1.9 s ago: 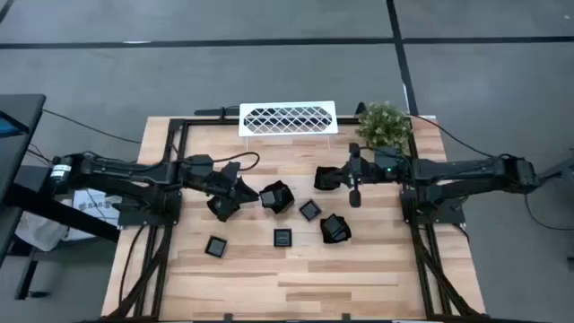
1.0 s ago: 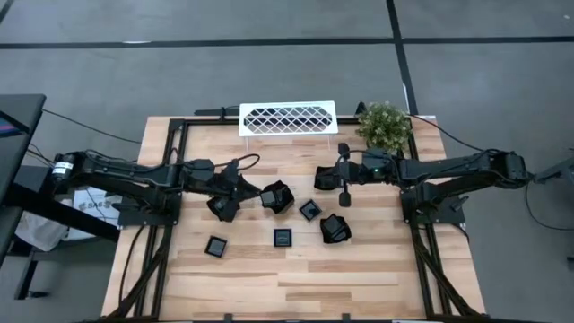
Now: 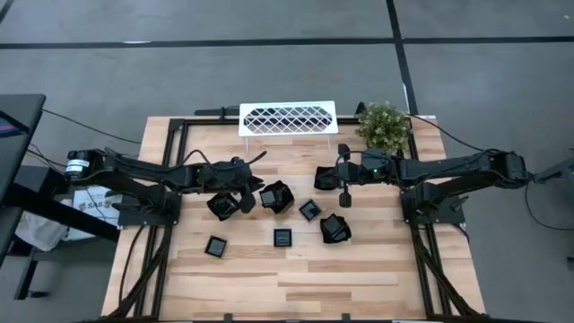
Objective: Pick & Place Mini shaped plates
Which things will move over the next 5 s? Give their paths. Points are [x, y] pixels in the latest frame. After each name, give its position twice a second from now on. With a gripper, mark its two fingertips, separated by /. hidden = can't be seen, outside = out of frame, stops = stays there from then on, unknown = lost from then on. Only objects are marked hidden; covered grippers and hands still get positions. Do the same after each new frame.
robot's left gripper: [263, 181]/[264, 184] [259, 182]/[261, 187] [259, 184]/[261, 190] [258, 186]/[260, 191] stops

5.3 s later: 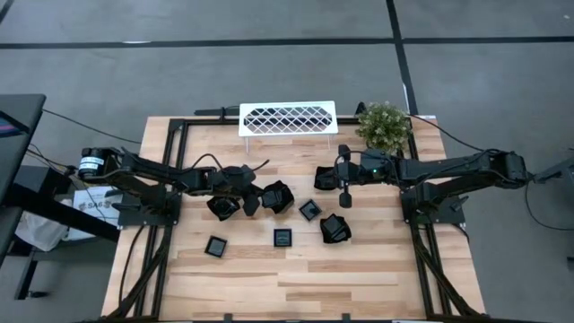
robot's left gripper: [263, 192]/[264, 193] [264, 190]/[265, 191] [264, 187]/[264, 188] [273, 184]/[274, 189] [275, 183]/[276, 189] [274, 185]/[275, 193] stops

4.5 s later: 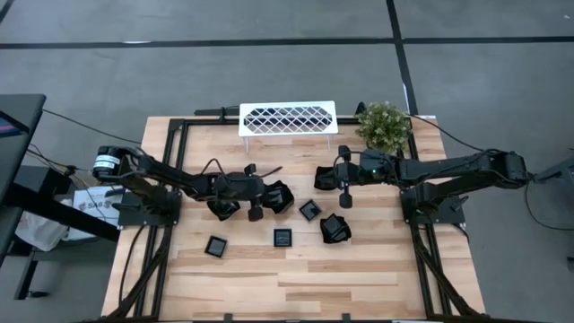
robot's left gripper: [274, 190]/[275, 195] [273, 189]/[274, 196] [274, 191]/[274, 198] [276, 192]/[276, 192] [271, 204]/[271, 207] [269, 203]/[269, 210] [269, 203]/[269, 209] [268, 197]/[269, 203] stops

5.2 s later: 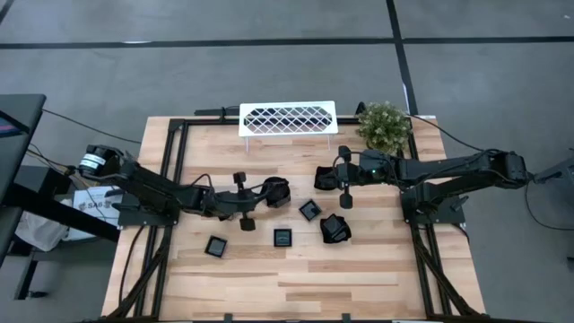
small black square plate: [273, 188] [267, 174] [256, 142] [250, 121] [251, 117] stops
robot's left gripper: [266, 196]/[266, 196] [260, 182]/[260, 182] [243, 145]/[243, 145] [247, 132]/[247, 132] [243, 124]/[244, 124] [245, 124]/[245, 124] [245, 122]/[246, 125] [231, 112]/[234, 116] [240, 173]/[241, 176] [240, 206]/[241, 209] [247, 208]/[247, 211]
robot's right gripper: [318, 178]/[318, 178] [318, 178]/[318, 178] [318, 178]/[318, 178] [320, 180]/[320, 180] [321, 180]/[321, 179] [321, 179]/[321, 179] [321, 180]/[321, 179] [321, 180]/[321, 180] [323, 183]/[323, 182] [321, 187]/[321, 187] [334, 197]/[334, 196]

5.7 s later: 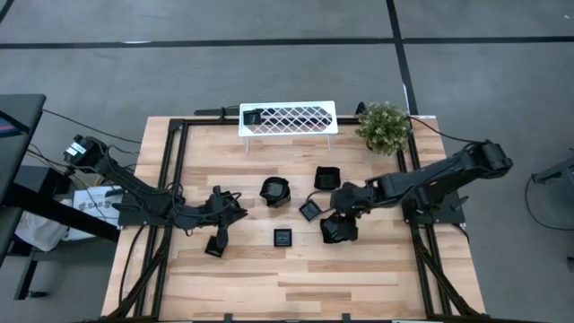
robot's right gripper: [333, 223]/[334, 215] [334, 225]/[336, 219] [337, 223]/[338, 217] [337, 218]/[339, 213] [338, 216]/[339, 210] [335, 211]/[337, 205] [335, 212]/[335, 205] [330, 214]/[329, 207] stops

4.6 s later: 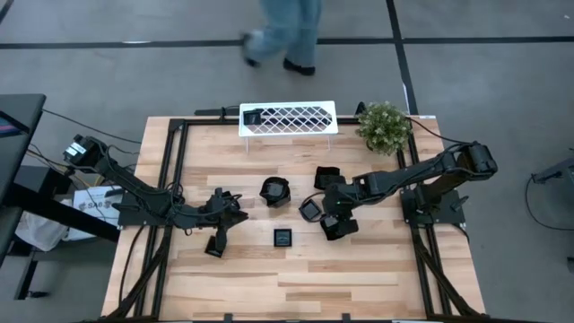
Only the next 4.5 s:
small black square plate: [330, 221] [329, 221] [328, 220] [320, 216] [303, 207] [290, 178] [283, 161] [283, 164] [283, 170] [283, 173]
robot's left gripper: [248, 215]/[248, 217] [248, 215]/[248, 218] [248, 215]/[248, 217] [248, 215]/[248, 218] [249, 214]/[249, 217] [246, 194]/[247, 198] [256, 179]/[258, 184] [271, 185]/[271, 189] [275, 180]/[274, 183] [279, 179]/[278, 183]
robot's right gripper: [330, 213]/[328, 208] [329, 211]/[329, 210] [331, 210]/[331, 210] [327, 207]/[327, 207] [304, 198]/[304, 198] [288, 172]/[288, 172] [288, 154]/[288, 154] [292, 161]/[292, 161] [291, 167]/[291, 167] [291, 169]/[291, 169]

